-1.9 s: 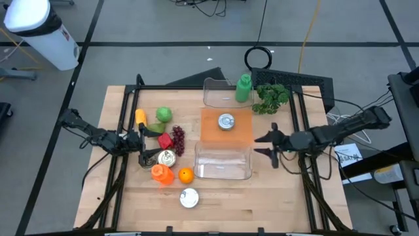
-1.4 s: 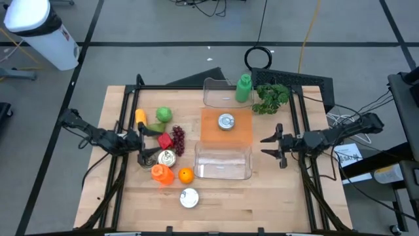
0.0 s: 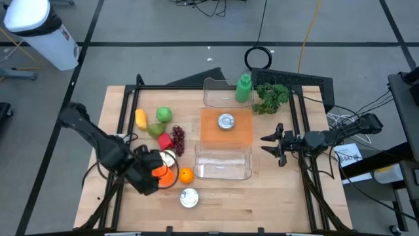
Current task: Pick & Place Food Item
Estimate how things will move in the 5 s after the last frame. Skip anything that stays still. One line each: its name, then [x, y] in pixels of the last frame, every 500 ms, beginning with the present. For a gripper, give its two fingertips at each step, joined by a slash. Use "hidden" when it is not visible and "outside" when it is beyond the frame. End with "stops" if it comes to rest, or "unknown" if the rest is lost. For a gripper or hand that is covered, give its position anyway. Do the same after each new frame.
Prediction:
orange bottle: [163, 175] [166, 174] [179, 164] [208, 143] [225, 142] [225, 141] [225, 141] [225, 140] [225, 134] [221, 116] [214, 88]
robot's left gripper: [157, 164]/[162, 178] [157, 164]/[161, 175] [161, 154]/[165, 164] [199, 133]/[200, 144] [217, 132]/[217, 142] [217, 131]/[217, 144] [215, 124]/[215, 141] [221, 131]/[221, 146] [220, 128]/[220, 139] [205, 93]/[209, 103] [208, 79]/[212, 86]
robot's right gripper: [260, 147]/[260, 140] [260, 147]/[260, 140] [260, 147]/[260, 140] [259, 145]/[259, 136] [235, 151]/[237, 132] [221, 150]/[224, 135] [222, 149]/[224, 138] [221, 147]/[223, 136] [222, 148]/[225, 134] [244, 148]/[246, 131] [244, 150]/[245, 134]

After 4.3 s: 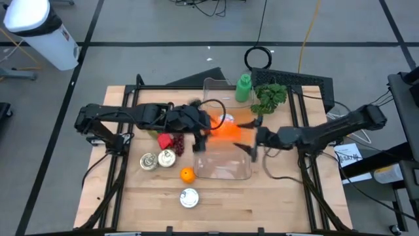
orange bottle: [225, 130] [216, 94] [214, 89] [216, 94] stops
blue-labelled can: [167, 159] [167, 159] [167, 159] [167, 159] [167, 159] [167, 159] [167, 159] [167, 159] [167, 157] [166, 153] [168, 147]
can with pale gold lid: [149, 161] [149, 161] [149, 161] [149, 161] [149, 161] [149, 161] [149, 161] [149, 161] [148, 162] [146, 164] [137, 171]
robot's left gripper: [213, 114]/[215, 124] [207, 82]/[211, 91] [206, 80]/[211, 86] [208, 87]/[213, 93] [208, 86]/[216, 97] [197, 80]/[203, 89] [174, 129]/[177, 138] [161, 155]/[168, 160] [155, 148]/[161, 152] [151, 146]/[157, 149] [149, 147]/[152, 149]
robot's right gripper: [234, 147]/[237, 130] [245, 150]/[246, 133] stops

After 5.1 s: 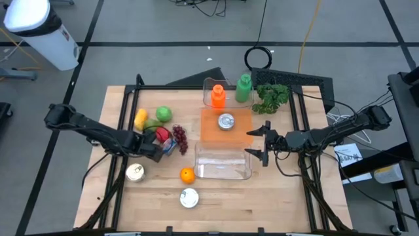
blue-labelled can: [168, 146] [168, 146] [170, 144] [170, 143] [172, 140] [188, 133] [204, 126] [217, 120] [214, 120] [211, 120] [210, 120]
robot's left gripper: [151, 146]/[153, 148] [158, 144]/[164, 149] [161, 146]/[172, 152] [162, 147]/[171, 152] [168, 147]/[172, 151] [186, 126]/[189, 133] [206, 117]/[206, 124] [217, 115]/[216, 122] [217, 117]/[216, 126] [217, 117]/[218, 126] [208, 120]/[210, 130]
robot's right gripper: [244, 148]/[246, 134] [244, 148]/[246, 134] [244, 149]/[246, 134] [244, 149]/[246, 134] [244, 149]/[246, 134] [244, 148]/[246, 134] [244, 148]/[246, 134] [244, 148]/[246, 134] [244, 148]/[246, 134] [244, 149]/[246, 134] [235, 163]/[236, 148]

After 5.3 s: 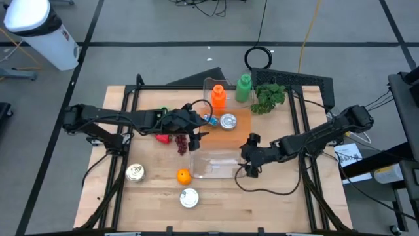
green-labelled can: [189, 198] [189, 198] [189, 198] [189, 198] [184, 194] [176, 187] [174, 186] [174, 185] [174, 184] hidden hidden
robot's left gripper: [206, 121]/[209, 132] [206, 121]/[208, 132] [197, 135]/[197, 144] [180, 180]/[182, 189] [180, 186]/[185, 193] [160, 178]/[167, 183] [148, 164]/[155, 170] [168, 183]/[175, 188] [165, 185]/[172, 189] [172, 183]/[179, 187] [172, 183]/[178, 187]
robot's right gripper: [238, 163]/[240, 149] [245, 160]/[248, 146] [246, 160]/[248, 145] [249, 160]/[251, 144] [248, 166]/[248, 150] stops

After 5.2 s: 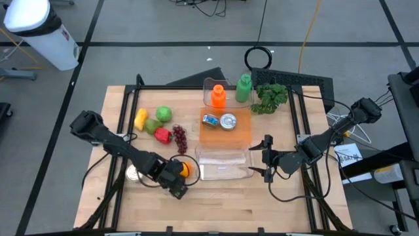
green-labelled can: hidden hidden [225, 154] [228, 153] [230, 141] [233, 122] [230, 121] [237, 120] [240, 121] stops
clear plastic container: [225, 162] [225, 162] [225, 162] [225, 162] [225, 162] [228, 162] [235, 162] [241, 166] stops
robot's left gripper: [175, 184]/[178, 188] [204, 151]/[206, 157] [225, 153]/[225, 159] [226, 151]/[226, 157] [213, 132]/[212, 151] [210, 131]/[211, 149] [209, 126]/[212, 144] [209, 127]/[212, 143] [208, 129]/[211, 145] [210, 132]/[214, 148] [210, 133]/[214, 148]
robot's right gripper: [248, 167]/[248, 150] [241, 160]/[242, 143] [232, 162]/[230, 145] [230, 159]/[228, 152] [232, 145]/[233, 139] [234, 123]/[236, 117] [232, 122]/[234, 115] [232, 122]/[233, 114] [234, 142]/[234, 133] [238, 181]/[236, 176] [245, 187]/[244, 185]

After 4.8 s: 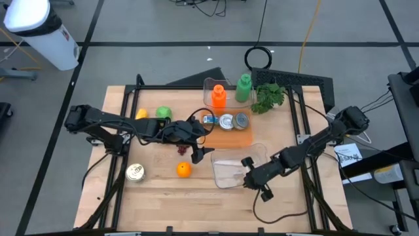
clear plastic container: [241, 166] [241, 166] [239, 164] [236, 163] stops
robot's left gripper: [211, 132]/[214, 148] [210, 133]/[214, 148] [210, 133]/[214, 148] [210, 133]/[214, 148] [210, 133]/[214, 148] [201, 135]/[205, 149] [143, 155]/[156, 165] [133, 172]/[148, 175] [153, 174]/[166, 177] [154, 165]/[167, 169] [137, 168]/[152, 169]
robot's right gripper: [243, 187]/[243, 186] [245, 187]/[242, 181] [243, 184]/[242, 181] [233, 175]/[233, 174] [232, 178]/[230, 171] [244, 175]/[242, 167] [248, 173]/[246, 166] [249, 175]/[247, 168] stops

